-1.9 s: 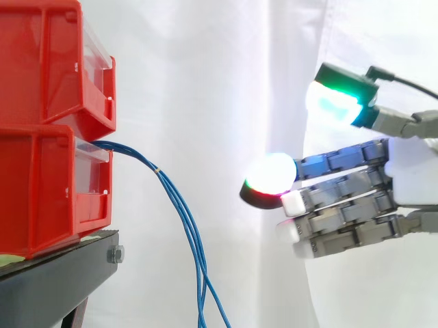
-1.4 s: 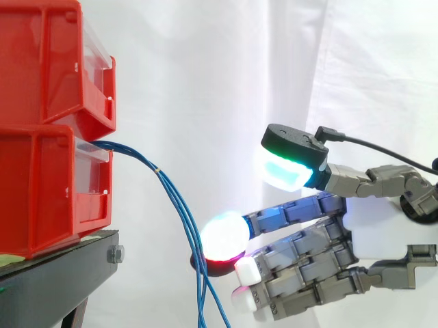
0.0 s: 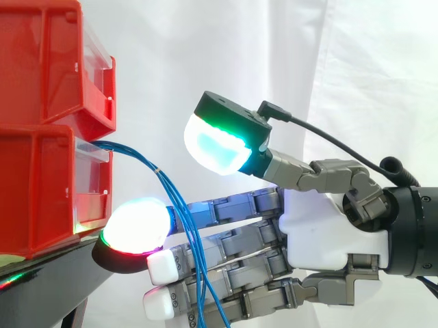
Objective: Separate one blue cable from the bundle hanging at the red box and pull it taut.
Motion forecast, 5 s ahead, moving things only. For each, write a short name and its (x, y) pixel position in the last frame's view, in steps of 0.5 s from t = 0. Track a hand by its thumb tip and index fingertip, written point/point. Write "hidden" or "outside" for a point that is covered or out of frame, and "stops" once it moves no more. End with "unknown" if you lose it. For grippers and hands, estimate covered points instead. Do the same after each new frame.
blue cable: (181, 214) (181, 214) (205, 208) (214, 206) (226, 200) (221, 205) (208, 213) (198, 215) (192, 215) (198, 213) (215, 208)
blue cable with yellow tag: (187, 216) (189, 216) (214, 214) (226, 213) (238, 207) (230, 213) (216, 219) (204, 218) (198, 218) (204, 217) (222, 215)
blue cable: (188, 210) (190, 210) (211, 204) (220, 201) (230, 197) (224, 202) (212, 209) (204, 211) (200, 212) (205, 210) (218, 207)
five-fingered robot hand: (200, 148)/(129, 220) (203, 150)/(133, 224) (220, 120)/(158, 191) (226, 131)/(174, 193) (227, 129)/(183, 183) (223, 145)/(182, 195) (218, 163)/(174, 212) (216, 178)/(166, 227) (217, 194)/(166, 244) (228, 178)/(175, 235) (250, 168)/(202, 230)

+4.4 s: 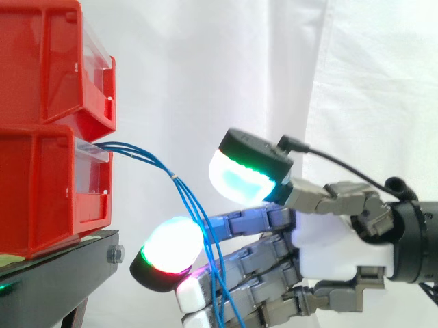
blue cable: (193, 215) (216, 206) (205, 213) (190, 215) (194, 214) (206, 212) (234, 199) (264, 187) (290, 169) (292, 151) (294, 153)
blue cable with yellow tag: (199, 218) (222, 214) (212, 216) (196, 217) (200, 217) (211, 217) (250, 213) (281, 196) (284, 157) (284, 140) (288, 146)
blue cable: (202, 212) (218, 205) (210, 211) (196, 212) (199, 211) (208, 210) (243, 204) (276, 194) (287, 160) (285, 144) (288, 147)
five-fingered robot hand: (222, 182)/(168, 237) (248, 161)/(201, 225) (241, 191)/(194, 248) (224, 206)/(176, 258) (226, 193)/(175, 246) (228, 164)/(176, 218) (231, 153)/(196, 188) (243, 136)/(217, 168) (251, 118)/(236, 148) (257, 105)/(248, 137) (258, 113)/(250, 139)

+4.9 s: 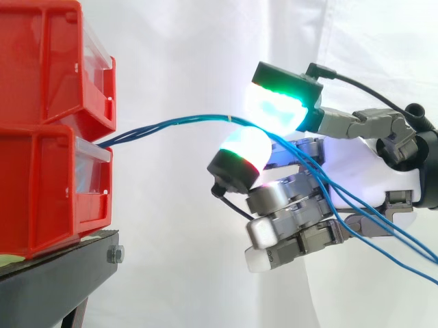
blue cable with yellow tag: (287, 146) (288, 148) (287, 149) (286, 149) (283, 148) (283, 148) (284, 152) (279, 169) (280, 172) stops
blue cable: (288, 147) (289, 149) (289, 151) (289, 152) (288, 153) (289, 154) (289, 152) (295, 155) (291, 151) stops
five-fingered robot hand: (257, 113)/(250, 138) (259, 115)/(251, 141) (259, 118)/(252, 143) (265, 117)/(253, 145) (260, 119)/(253, 146) (256, 121)/(253, 145) (264, 124)/(253, 145) (271, 126)/(254, 144) (258, 110)/(256, 145) (257, 115)/(258, 145) (255, 119)/(260, 145)

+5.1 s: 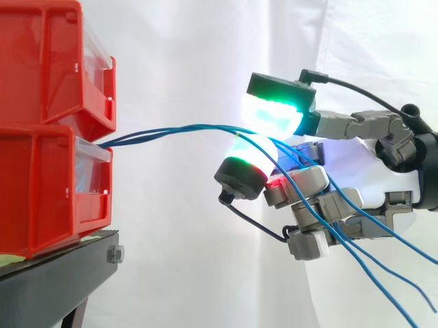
blue cable: (295, 159) (295, 159) (295, 159) (295, 159) (295, 158) (296, 157) (299, 166) (300, 169) (293, 178) (286, 158) (278, 136)
blue cable with yellow tag: (283, 172) (283, 172) (284, 171) (286, 172) (279, 170) (268, 170) (265, 172) (261, 174) (236, 181) (216, 197) (199, 213)
blue cable: (289, 148) (286, 143) (284, 141) (284, 141) (284, 141) (284, 141) (283, 143) (283, 147) (282, 165) (219, 195) (203, 205)
five-fingered robot hand: (255, 120)/(260, 146) (270, 128)/(260, 144) (255, 109)/(260, 144) (263, 111)/(261, 144) (256, 109)/(262, 145) (261, 116)/(264, 147) (260, 114)/(265, 150) (263, 125)/(265, 153) (274, 143)/(271, 173) (270, 126)/(278, 163) (270, 116)/(280, 147)

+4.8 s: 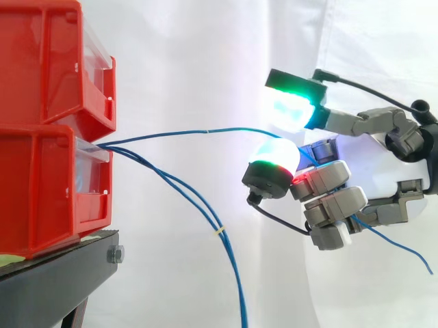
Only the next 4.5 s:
blue cable: (280, 137) (275, 133) (271, 129) (270, 125) (269, 125) (271, 128) stops
blue cable with yellow tag: (203, 212) (193, 214) (185, 215) stops
blue cable: (207, 204) (199, 207) (192, 208) stops
five-fingered robot hand: (270, 114)/(281, 148) (270, 118)/(278, 144) (270, 121)/(277, 141) (270, 118)/(278, 138) (272, 115)/(278, 138) (274, 118)/(280, 140) stops

